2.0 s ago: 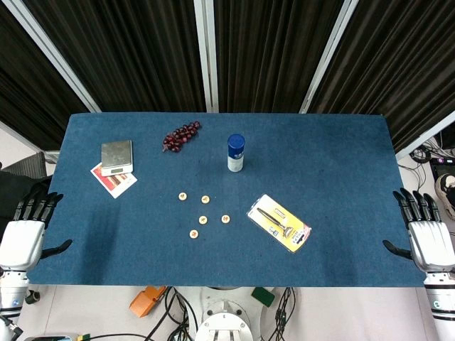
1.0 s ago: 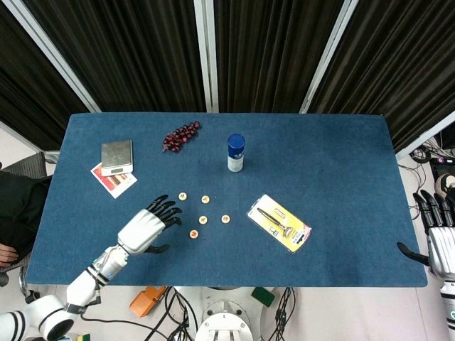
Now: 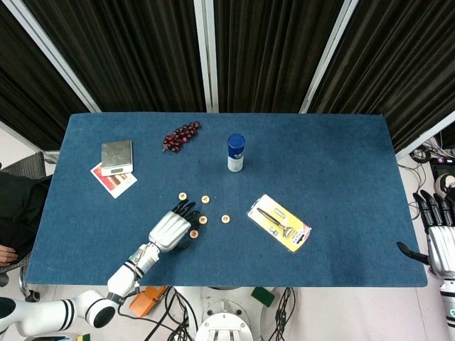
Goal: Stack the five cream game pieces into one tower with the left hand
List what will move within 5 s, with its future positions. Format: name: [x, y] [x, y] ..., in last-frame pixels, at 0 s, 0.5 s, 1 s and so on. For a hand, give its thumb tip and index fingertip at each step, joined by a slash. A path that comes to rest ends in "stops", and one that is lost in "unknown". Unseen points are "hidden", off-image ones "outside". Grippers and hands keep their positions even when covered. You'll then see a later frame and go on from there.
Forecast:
cream round game piece: [193, 234] [193, 234] [196, 230] [199, 219] stops
left robot hand: [191, 240]/[196, 229] [191, 239]/[196, 229] [193, 235]/[198, 225] [196, 224]/[200, 214] [199, 224]/[203, 215] [198, 224]/[202, 214] [199, 224]/[203, 215] [199, 225]/[203, 214] [203, 220]/[207, 207] [211, 206]/[216, 190] [207, 205]/[210, 193]
right robot hand: [397, 242]/[414, 193] [398, 242]/[414, 193] [399, 242]/[416, 193] [400, 242]/[417, 193] [399, 242]/[417, 193] [400, 242]/[417, 193] [400, 242]/[417, 193] [401, 243]/[418, 194] [402, 243]/[420, 194] stops

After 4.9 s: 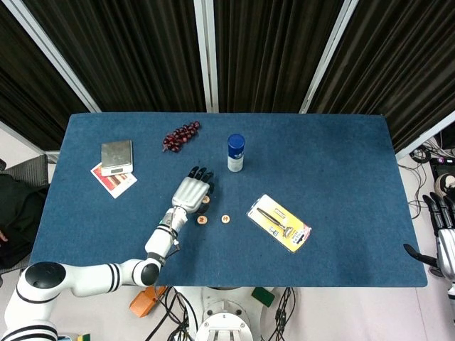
cream round game piece: [205, 200] [205, 200] [206, 199] [201, 217] [203, 219] [203, 219] [202, 220] [201, 219] [201, 220] hidden hidden
left robot hand: [208, 205]/[210, 193] [205, 205]/[207, 194] [205, 204]/[207, 194] [198, 222]/[202, 212] [200, 225]/[204, 214] [201, 224]/[204, 214] [200, 224]/[203, 215] [199, 224]/[201, 214] [199, 225]/[203, 214] [213, 224]/[219, 209] [225, 225]/[228, 214]
right robot hand: [404, 244]/[423, 195] [403, 243]/[422, 194] [401, 241]/[418, 192] [397, 240]/[413, 191] [397, 241]/[413, 192] [397, 241]/[414, 192] [398, 242]/[415, 192] [399, 242]/[417, 193] [399, 242]/[417, 193] [399, 242]/[417, 193] [402, 243]/[420, 194]

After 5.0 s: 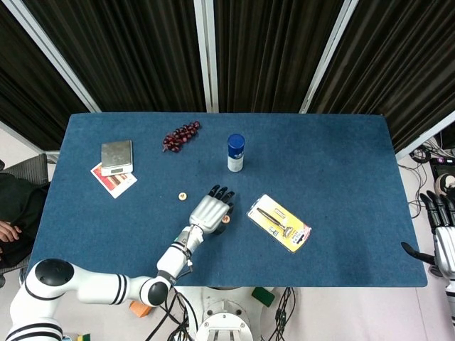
cream round game piece: [225, 219] [225, 219] [224, 217] [214, 213] [204, 218] stops
left robot hand: [225, 225]/[228, 214] [224, 224]/[227, 214] [223, 222]/[225, 212] [212, 218]/[215, 208] [202, 223]/[204, 213] [200, 224]/[201, 214] [199, 224]/[201, 214] [199, 224]/[202, 213] [191, 208]/[193, 194] [184, 204]/[185, 190] [182, 204]/[183, 191]

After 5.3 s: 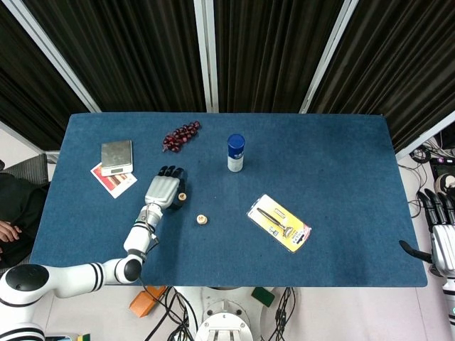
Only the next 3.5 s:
cream round game piece: [182, 197] [185, 200] [197, 215] [202, 218] stops
left robot hand: [181, 202]/[182, 192] [184, 205]/[186, 195] [196, 221]/[198, 210] [200, 223]/[204, 213] [200, 223]/[203, 212] [199, 224]/[202, 212] [197, 225]/[200, 211] [193, 227]/[200, 207]

